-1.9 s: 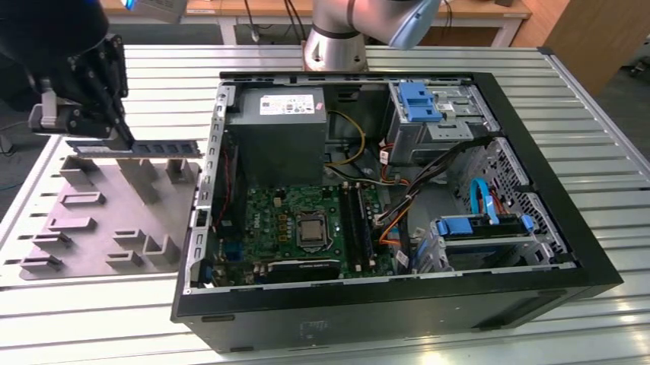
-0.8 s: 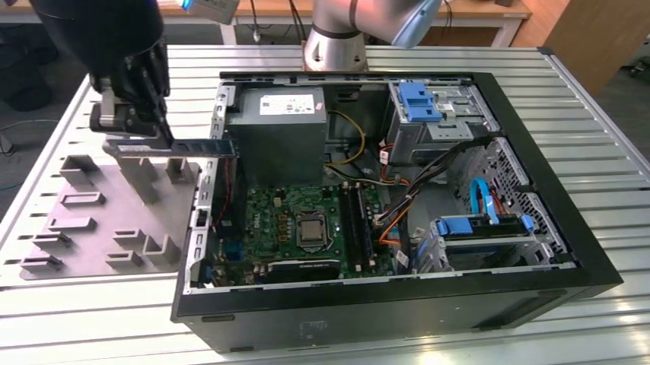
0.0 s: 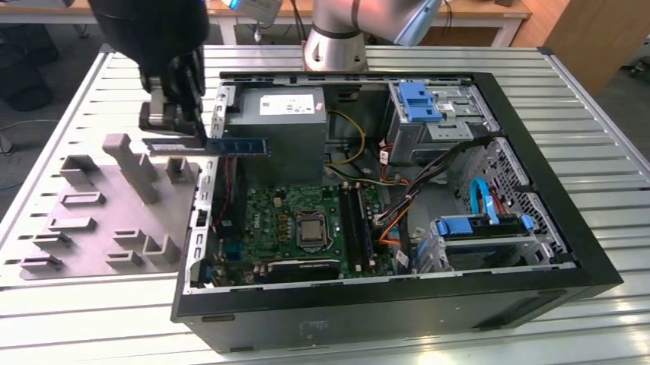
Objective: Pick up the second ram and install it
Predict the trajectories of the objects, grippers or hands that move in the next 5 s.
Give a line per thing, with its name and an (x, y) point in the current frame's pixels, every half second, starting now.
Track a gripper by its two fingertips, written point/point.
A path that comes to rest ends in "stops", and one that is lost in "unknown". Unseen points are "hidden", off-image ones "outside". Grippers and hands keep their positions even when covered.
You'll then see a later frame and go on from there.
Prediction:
blue RAM stick: (206, 146) (226, 146) (248, 145) (269, 145) (289, 144) (310, 144) (326, 144) (332, 145) (333, 146) (332, 149) (330, 152)
gripper: (199, 147)/(198, 149) (220, 147)/(220, 148) (241, 146)/(241, 148) (262, 145)/(262, 147) (283, 145)/(283, 146) (303, 144)/(303, 146) (319, 145)/(319, 146) (324, 146)/(325, 148) (325, 146)/(325, 148) (324, 150)/(324, 152) (322, 154)/(323, 155)

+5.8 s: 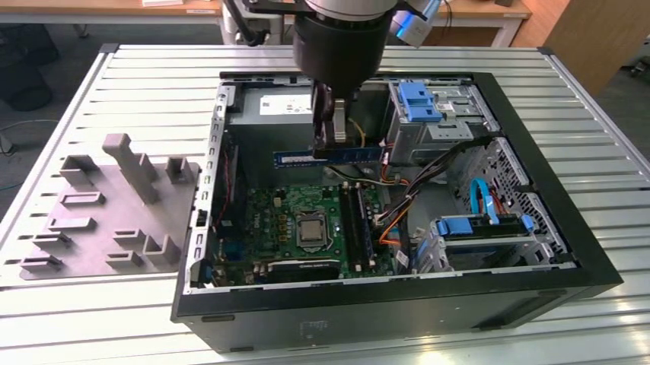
blue RAM stick: (328, 157) (328, 161) (328, 164) (328, 167) (328, 170) (329, 172) (330, 174) stops
gripper: (322, 158)/(322, 159) (322, 161)/(322, 163) (322, 165)/(322, 167) (322, 168)/(323, 169) (323, 170)/(323, 172) (323, 172)/(323, 174) (325, 175)/(325, 176) stops

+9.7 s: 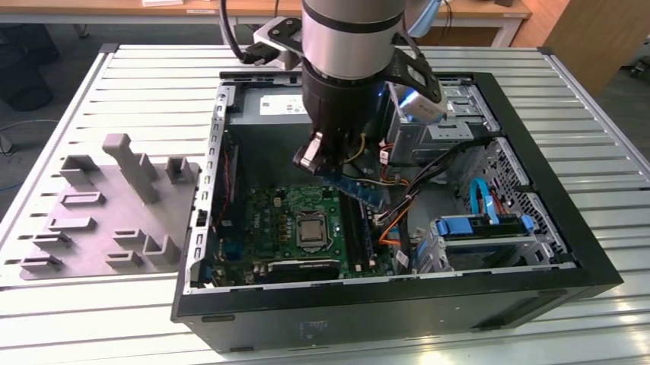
blue RAM stick: (338, 181) (338, 183) (339, 183) (340, 185) (340, 186) (340, 188) (341, 189) (341, 191) (341, 193) stops

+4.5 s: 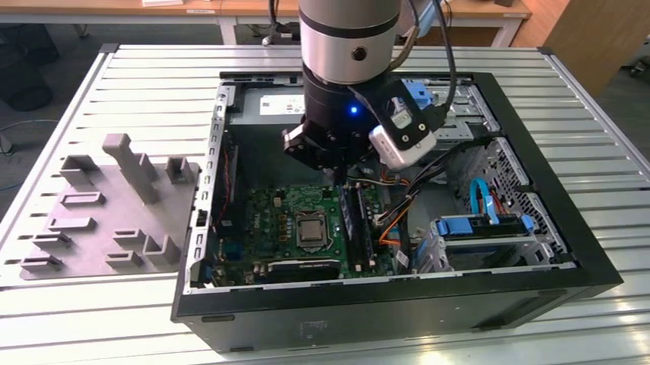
blue RAM stick: (341, 195) (342, 196) (345, 197) (348, 199) (350, 201) (352, 202) (354, 204) (355, 207) (355, 211) (354, 215) (354, 219)
gripper: (341, 182)/(339, 183) (342, 183)/(340, 184) (344, 184)/(342, 184) (348, 185)/(346, 185) (349, 186)/(347, 186) (352, 186)/(350, 186) (354, 188)/(352, 188) (354, 192)/(352, 192) (354, 196)/(352, 196) (353, 199)/(352, 199) (353, 202)/(351, 202)

